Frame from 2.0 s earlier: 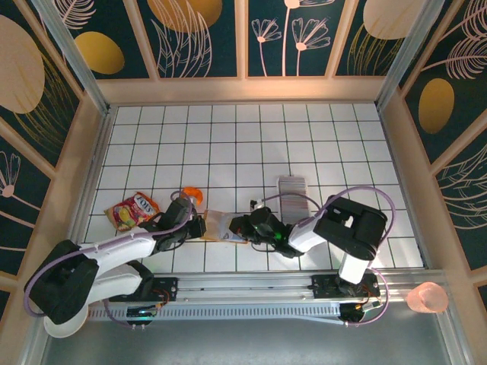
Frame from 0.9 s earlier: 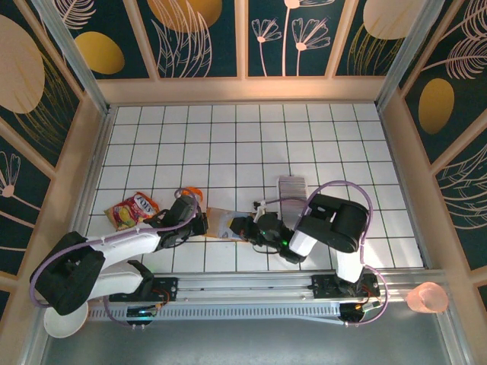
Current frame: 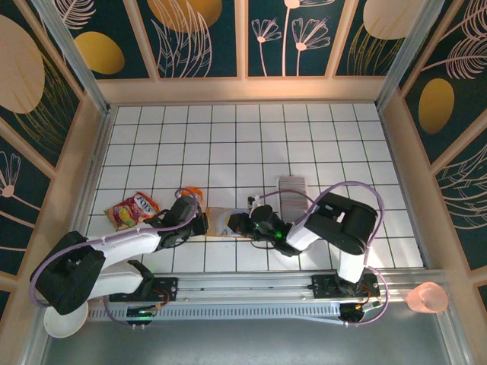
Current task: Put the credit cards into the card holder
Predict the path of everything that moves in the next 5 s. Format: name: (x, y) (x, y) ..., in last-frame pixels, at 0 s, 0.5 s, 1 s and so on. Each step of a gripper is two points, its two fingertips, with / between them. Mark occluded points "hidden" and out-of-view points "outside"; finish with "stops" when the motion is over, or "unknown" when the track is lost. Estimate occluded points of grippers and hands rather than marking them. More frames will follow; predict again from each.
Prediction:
robot's right gripper: (228, 220)/(228, 220) (230, 217)/(230, 217) (231, 217)/(231, 217) (230, 218)/(230, 219) (231, 217)/(231, 217) (227, 217)/(228, 218) (222, 212)/(230, 214) (223, 214)/(232, 216) (218, 216)/(227, 217) (223, 213)/(236, 215) (233, 215)/(243, 217)

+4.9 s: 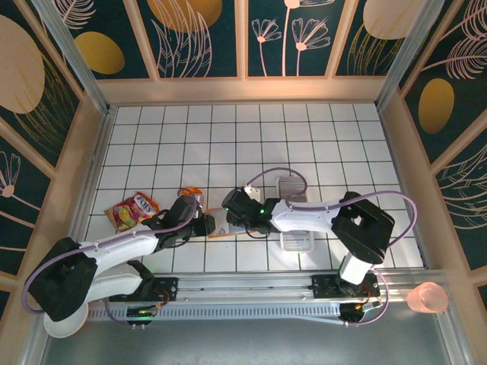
robot's left gripper: (206, 224)/(213, 223) (207, 225)/(211, 225) (210, 224)/(213, 224) (213, 223)/(215, 223) (210, 217)/(212, 217) (191, 211)/(193, 210) (179, 210)/(183, 207) (199, 208)/(210, 202) (209, 207)/(220, 202) (208, 213)/(219, 208) (210, 213)/(219, 209)
robot's right gripper: (233, 214)/(243, 216) (238, 223)/(248, 225) (235, 223)/(247, 226) (226, 220)/(237, 223) (221, 219)/(231, 222) (212, 216)/(222, 219) (195, 201)/(205, 202) (243, 180)/(259, 160) (292, 220)/(293, 194) (297, 234)/(294, 209) (293, 230)/(290, 208)

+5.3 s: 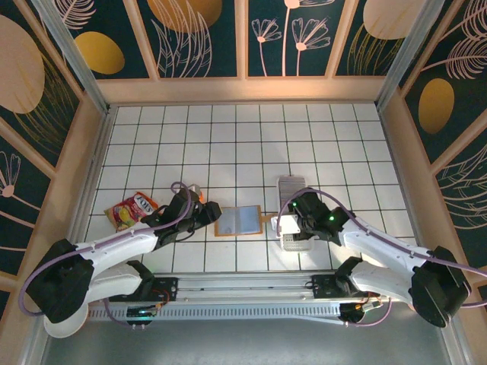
pale patterned credit card: hidden hidden hidden hidden hidden (294, 221) (280, 218) (253, 213) (243, 214) (241, 218) (240, 221)
robot's left gripper: (209, 214)/(219, 210) (210, 214)/(218, 211) (211, 214)/(217, 211) (211, 214)/(217, 211) (211, 214)/(217, 212) (211, 213)/(217, 210) (214, 212)/(215, 212) (216, 218)/(216, 218) (215, 221)/(215, 221) stops
robot's right gripper: (293, 229)/(290, 211) (293, 227)/(291, 215) (293, 226)/(292, 218) (293, 224)/(293, 221) (295, 224)/(294, 223) (292, 219)/(292, 219) (256, 188)/(256, 188) (250, 209)/(251, 209) (245, 212)/(245, 212) (243, 215)/(243, 215) (242, 217)/(242, 217)

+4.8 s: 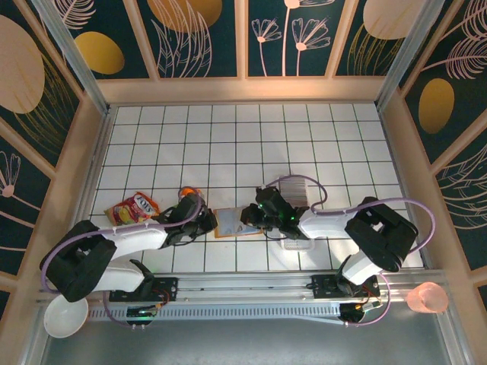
pale patterned credit card: (240, 221) (240, 221) (240, 222) (238, 223) (236, 223) (235, 224) (233, 225) (232, 226) stops
robot's right gripper: (242, 217)/(242, 217) (241, 217)/(241, 217) (242, 219)/(242, 219) (240, 218)/(240, 218) (238, 219)/(241, 221) (234, 220)/(238, 222) (233, 220)/(242, 221) (235, 220)/(244, 221) (227, 223)/(237, 224) (230, 223)/(239, 223) (232, 223)/(237, 223)

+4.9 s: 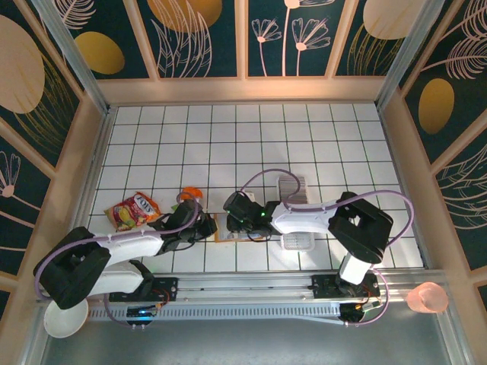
robot's left gripper: (215, 226)/(215, 226) (215, 227)/(215, 227) (215, 227)/(215, 227) (215, 228)/(215, 228) (215, 228)/(215, 228) (215, 228)/(215, 228) (215, 228)/(215, 228) (215, 228)/(215, 228) (211, 229)/(212, 229) (192, 225)/(195, 223) (170, 220)/(175, 216)
robot's right gripper: (232, 223)/(238, 223) (227, 224)/(232, 225) (235, 222)/(242, 223) (253, 235)/(261, 236) (254, 233)/(263, 234) (248, 233)/(255, 233) (238, 232)/(247, 233) (230, 230)/(238, 231) (221, 229)/(230, 231) (215, 231)/(223, 232) (194, 227)/(204, 226)

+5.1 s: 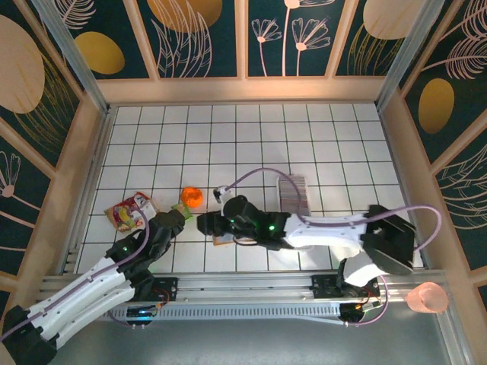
pale patterned credit card: hidden hidden hidden hidden hidden hidden hidden hidden hidden (295, 218) (289, 210)
robot's left gripper: (171, 220)/(178, 214) (196, 216)/(210, 211) (200, 218)/(213, 213) (199, 220)/(212, 216) (197, 222)/(208, 217) (198, 224)/(208, 220) stops
robot's right gripper: (198, 220)/(208, 218) (243, 217)/(251, 195) (293, 234)/(291, 212) (294, 226)/(291, 210) (292, 224)/(288, 207) (293, 221)/(290, 211) (293, 220)/(292, 216) (293, 219)/(292, 217) (295, 225)/(295, 224) (297, 227)/(297, 227) (288, 211)/(288, 211)

